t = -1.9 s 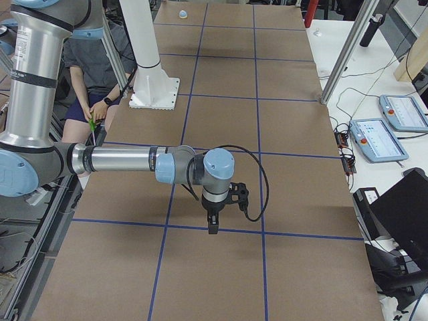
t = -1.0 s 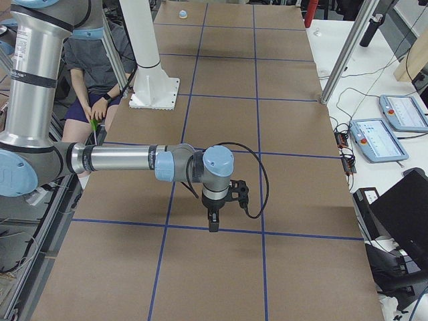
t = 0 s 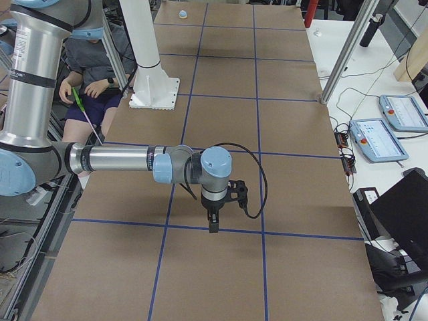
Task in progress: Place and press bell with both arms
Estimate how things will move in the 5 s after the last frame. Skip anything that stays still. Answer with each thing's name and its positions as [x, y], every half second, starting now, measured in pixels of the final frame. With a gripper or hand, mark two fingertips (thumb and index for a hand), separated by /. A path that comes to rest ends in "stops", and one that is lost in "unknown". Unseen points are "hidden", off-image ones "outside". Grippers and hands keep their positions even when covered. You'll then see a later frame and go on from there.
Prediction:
hand on the left: [70, 93]/[72, 102] [84, 69]/[89, 76] [87, 70]/[93, 77] [91, 72]/[97, 77] [93, 73]/[100, 77] [93, 73]/[100, 77] [93, 73]/[100, 77] [92, 72]/[100, 77] stops
hand on the right: [86, 88]/[85, 94] [80, 78]/[79, 84] [81, 81]/[80, 86] [83, 83]/[82, 88] stops
robot's left gripper: outside [237, 1]/[232, 7] [223, 9]/[219, 14] [208, 8]/[205, 14] [197, 6]/[193, 11] [192, 5]/[188, 10] [190, 7]/[187, 11] [191, 9]/[188, 14] [189, 11]/[187, 17] stops

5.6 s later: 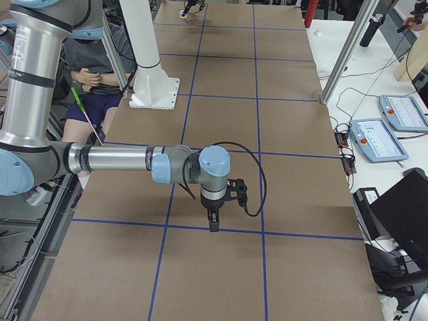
small blue bell with cream base: [183, 14] [183, 14] [183, 14] [183, 14] [183, 15] [183, 15] [183, 15] [193, 18] [208, 23] [224, 28] [239, 34]
robot's left gripper: [185, 11]/[182, 16] [186, 12]/[182, 17] [186, 12]/[182, 17] [185, 14]/[182, 17] [185, 14]/[182, 18] [184, 14]/[181, 17] [184, 15]/[181, 17] [191, 20]/[189, 22] [208, 25]/[205, 27] [227, 27]/[224, 30] [244, 31]/[241, 34]

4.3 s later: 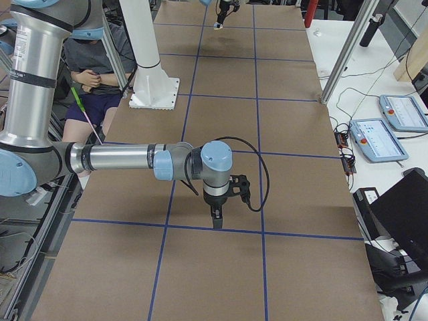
small blue bell with cream base: [218, 26] [234, 32] [244, 44] [242, 69] [239, 82] [234, 89] [231, 94] stops
hand on the left: [93, 72]/[100, 77] [93, 72]/[100, 77] [90, 67]/[98, 70] [80, 53]/[92, 51] [77, 48]/[90, 44] [78, 48]/[90, 44] [78, 48]/[90, 43] [78, 48]/[90, 43] [78, 48]/[89, 44] [77, 49]/[87, 45] [78, 52]/[86, 49]
robot's left gripper: [220, 26]/[217, 28] [238, 29]/[236, 32] [249, 41]/[247, 45] [246, 67]/[245, 72] [237, 86]/[237, 92] [235, 90]/[234, 96] [233, 91]/[233, 98] [235, 88]/[234, 97] [247, 76]/[248, 84] [250, 60]/[248, 66] [252, 39]/[247, 45]
robot's right gripper: [214, 203]/[217, 226] [214, 204]/[216, 227] [213, 206]/[216, 228] [213, 207]/[215, 229] [213, 207]/[215, 229] [212, 207]/[214, 229] [212, 207]/[214, 230] [212, 207]/[214, 230] [220, 202]/[225, 224] [234, 182]/[243, 202] [247, 147]/[255, 165]

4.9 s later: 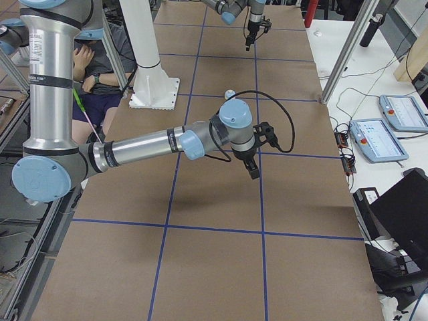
hand on the left: [76, 49]/[85, 45] [82, 58]/[91, 58] [89, 66]/[96, 71] [92, 70]/[99, 77] stops
robot's left gripper: [251, 45]/[247, 51] [251, 19]/[246, 26] outside/[241, 6] outside outside stops
robot's right gripper: [244, 157]/[254, 176] [250, 120]/[256, 138] [248, 95]/[250, 110] [240, 83]/[240, 97] [237, 76]/[235, 87] [236, 76]/[234, 85] [234, 84]/[234, 84] [230, 87]/[230, 87] [230, 88]/[230, 88] stops

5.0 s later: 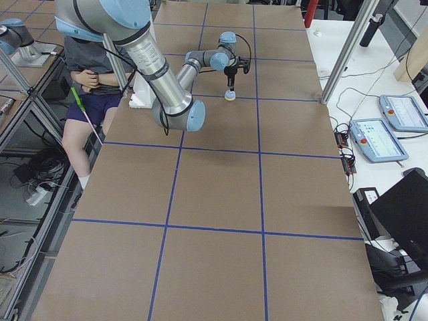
hand on the left: [92, 72]/[98, 76] [92, 72]/[99, 77] [92, 70]/[98, 75] [90, 64]/[97, 69] [89, 58]/[95, 63] [87, 55]/[93, 59] [79, 82]/[80, 92] [80, 101]/[77, 114] [88, 110]/[85, 119] [95, 118]/[93, 124] [95, 119]/[93, 125]
hand on the right: [84, 85]/[84, 90] [84, 85]/[84, 90] [84, 84]/[84, 89] [85, 79]/[86, 85] [86, 75]/[88, 82] [86, 74]/[89, 80] outside outside outside [96, 114]/[96, 122] [96, 114]/[97, 122]
robot's right gripper: [232, 91]/[232, 91] [231, 91]/[231, 91] [231, 92]/[231, 92] [233, 89]/[233, 89] [240, 85]/[240, 88] [257, 93]/[258, 104] [269, 132]/[275, 146] [251, 187]/[258, 206] [227, 220]/[231, 243] [222, 225]/[225, 249] [221, 226]/[224, 250]

